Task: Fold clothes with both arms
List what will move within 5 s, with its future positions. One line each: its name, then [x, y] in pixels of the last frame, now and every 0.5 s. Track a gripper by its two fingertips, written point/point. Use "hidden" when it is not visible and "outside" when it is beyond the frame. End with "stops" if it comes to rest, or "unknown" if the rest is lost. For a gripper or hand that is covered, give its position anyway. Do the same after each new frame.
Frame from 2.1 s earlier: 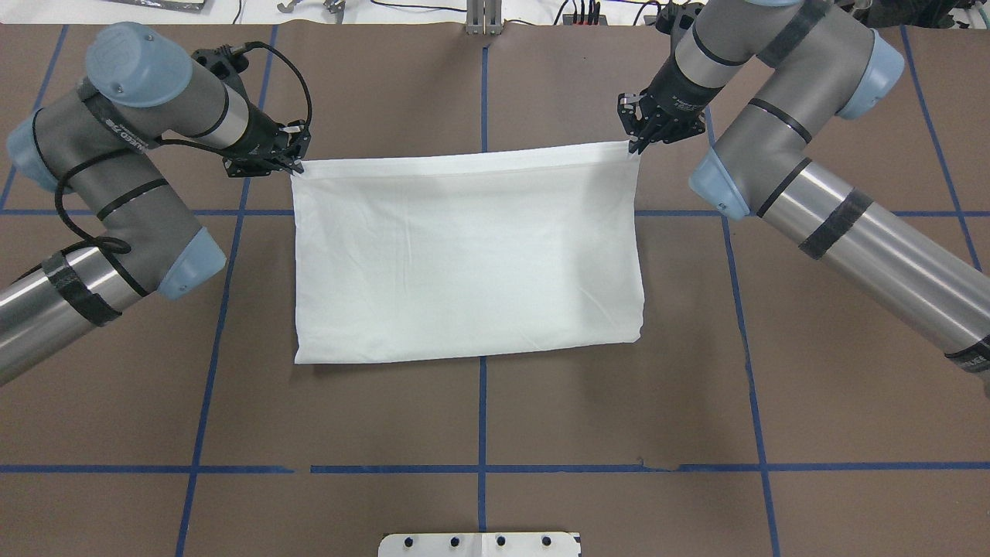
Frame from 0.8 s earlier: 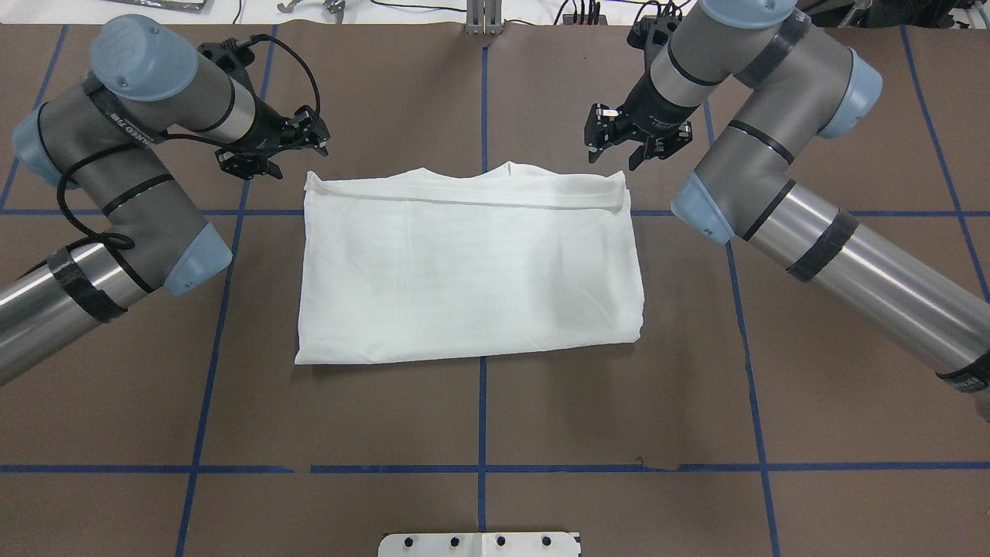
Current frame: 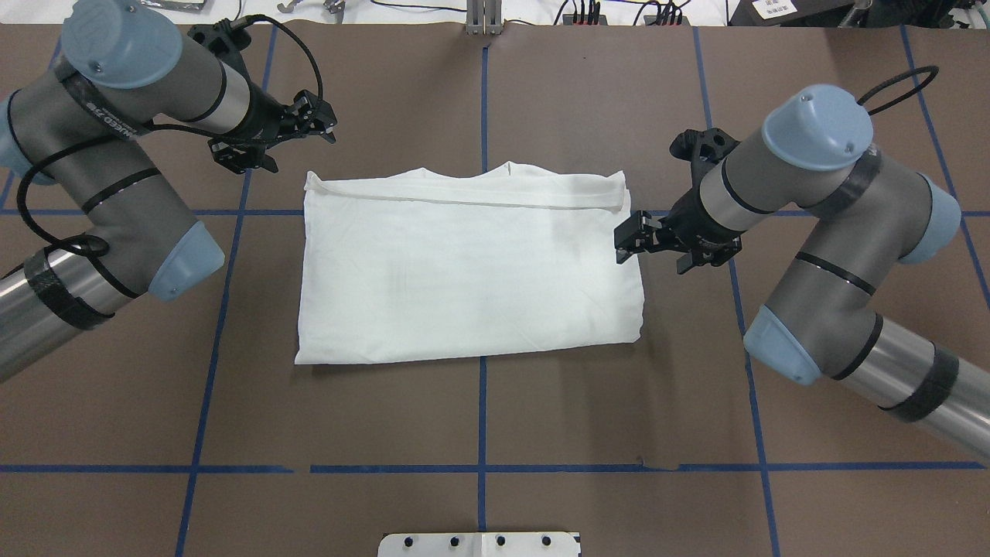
white cloth garment: [470, 265] [470, 265] [471, 265] [472, 266] [514, 288] [586, 353] [625, 404] stops
robot's left gripper: [279, 165]/[331, 139] [279, 162]/[332, 136] [279, 160]/[332, 134] [278, 160]/[332, 134] [280, 159]/[333, 132] [285, 158]/[338, 131] [305, 177]/[358, 150] [329, 205]/[383, 178] [391, 351]/[447, 322] [408, 423]/[460, 393] [418, 417]/[457, 396]
robot's right gripper: [620, 260]/[675, 269] [614, 315]/[668, 319] [609, 334]/[650, 335] [632, 340]/[637, 340] [683, 360]/[684, 360] [762, 457]/[762, 457] outside outside [673, 385]/[736, 398] [684, 326]/[746, 344] [687, 322]/[748, 340]

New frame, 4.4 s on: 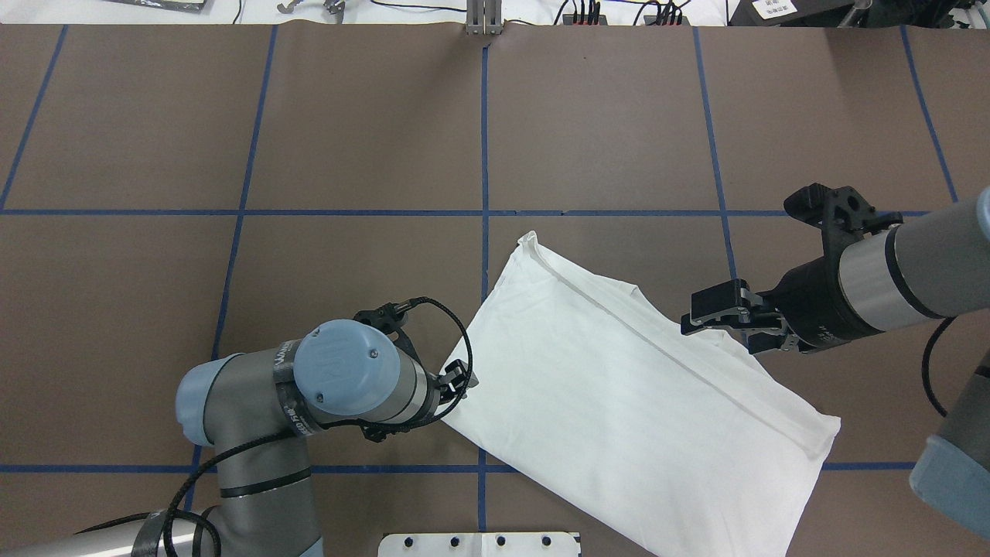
white cloth garment: [628, 408] [630, 407] [632, 405] [601, 381] [537, 337] [519, 311] [509, 288] [499, 266] stops
robot's left gripper: [407, 422]/[461, 392] [415, 419]/[459, 395] [434, 406]/[446, 399] [419, 336]/[420, 336] [376, 228]/[378, 228] [396, 153]/[397, 153] [417, 121]/[418, 120] [414, 109]/[420, 107] [391, 101]/[431, 87] [341, 133]/[395, 117] [295, 170]/[355, 153]
robot's right gripper: [684, 328]/[746, 346] [686, 322]/[748, 340] [691, 319]/[752, 338] [697, 312]/[759, 332] [702, 301]/[763, 322] [704, 294]/[765, 316] [706, 289]/[767, 311] [703, 285]/[764, 306] [695, 279]/[756, 297] [646, 312]/[710, 318] [562, 338]/[626, 332]

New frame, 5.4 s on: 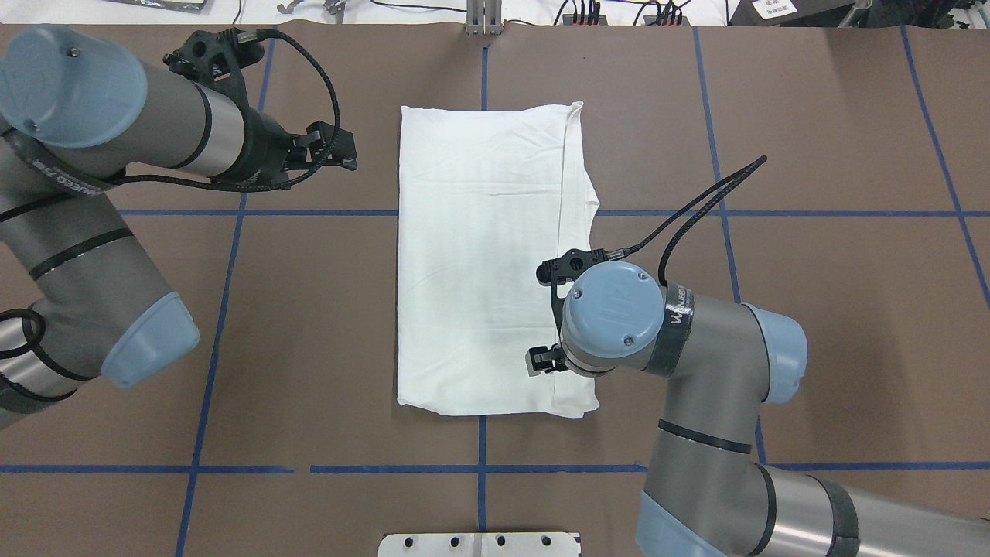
robot's left gripper: [292, 180]/[353, 163] [294, 186]/[355, 169] [301, 197]/[361, 180] [302, 198]/[362, 182] [309, 202]/[369, 187] [317, 209]/[377, 193] [327, 217]/[387, 200] stops
robot's right gripper: [552, 366]/[612, 352] [540, 384]/[598, 367] [545, 390]/[601, 372] [553, 392]/[608, 373] [572, 385]/[628, 366] [621, 383]/[677, 362] [646, 356]/[705, 337] [588, 299]/[644, 278] [564, 283]/[617, 263] [564, 288]/[616, 269] [573, 295]/[625, 275]

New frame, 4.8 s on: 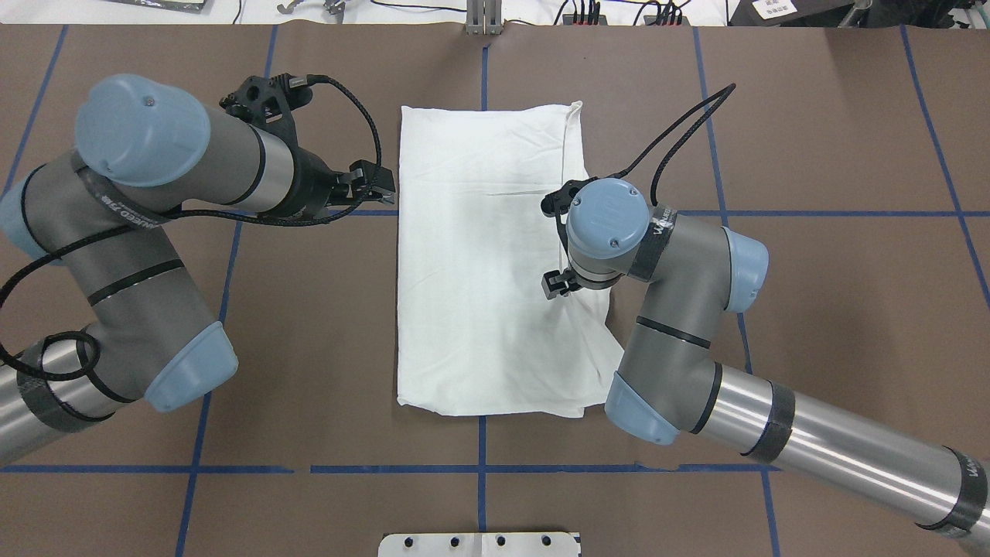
robot's left gripper: [333, 214]/[391, 198] [336, 213]/[395, 196] [343, 209]/[402, 193] [338, 223]/[397, 206] [370, 333]/[426, 309] [377, 395]/[432, 371] [386, 401]/[435, 381] [397, 400]/[435, 384] [417, 392]/[423, 389] [423, 383]/[427, 381] [421, 377]/[425, 375]
robot's right gripper: [569, 293]/[621, 273] [587, 294]/[639, 275] [642, 285]/[694, 263] [641, 276]/[697, 256] [632, 285]/[693, 276] [622, 309]/[683, 303] [621, 313]/[681, 308] [620, 313]/[681, 308] [618, 312]/[678, 307] [588, 328]/[650, 335] [567, 357]/[625, 383]

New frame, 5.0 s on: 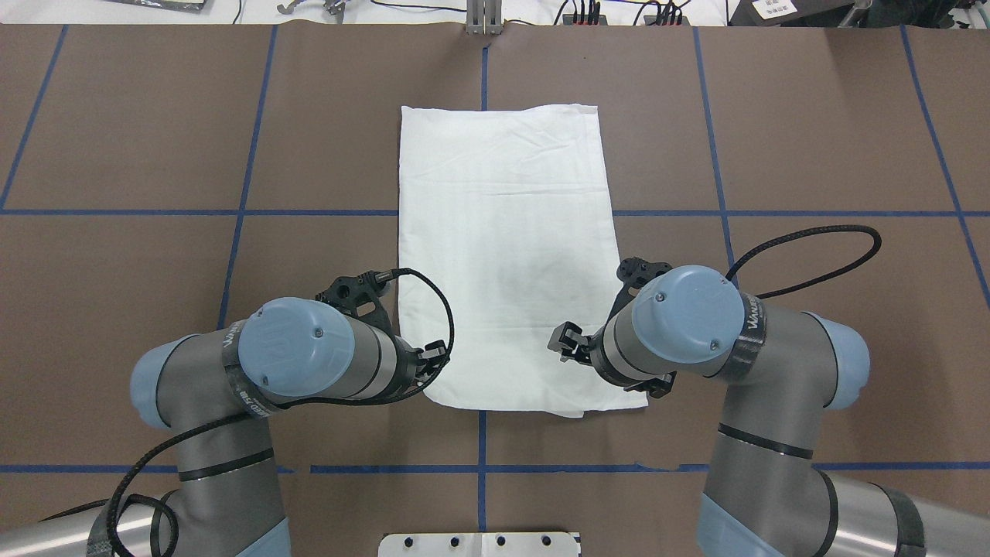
robot's right gripper: [567, 356]/[625, 382] [570, 380]/[623, 413] [566, 387]/[619, 420] [564, 387]/[616, 418] [567, 389]/[619, 420] [567, 392]/[619, 423] [567, 395]/[619, 425] [568, 394]/[613, 421] [571, 393]/[610, 416] [581, 397]/[594, 405] [582, 398]/[592, 404]

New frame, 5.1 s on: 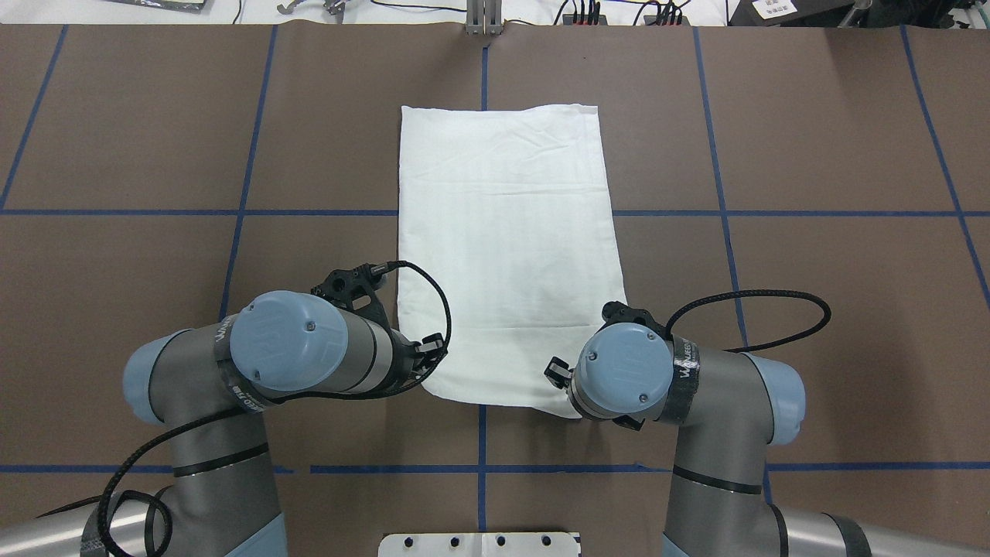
white cloth garment: [512, 263] [512, 263] [512, 263] [512, 263] [513, 263] [513, 263] [512, 264] [490, 320] [486, 364] [477, 324] [470, 294]
robot's left gripper: [420, 371]/[424, 369] [420, 370]/[424, 368] [420, 369]/[424, 368] [420, 369]/[424, 367] [419, 368]/[423, 366] [419, 367]/[423, 365] [419, 369]/[423, 367] [406, 444]/[411, 442] [392, 495]/[398, 493] [371, 388]/[376, 385] [365, 269]/[370, 267]
robot's right gripper: [577, 394]/[597, 406] [562, 384]/[612, 414] [565, 386]/[613, 415] [567, 389]/[610, 415] [573, 395]/[600, 411] [576, 400]/[578, 400] [570, 395]/[572, 395] [583, 438]/[584, 439] [584, 461]/[586, 462] [573, 383]/[574, 384] [550, 287]/[552, 287]

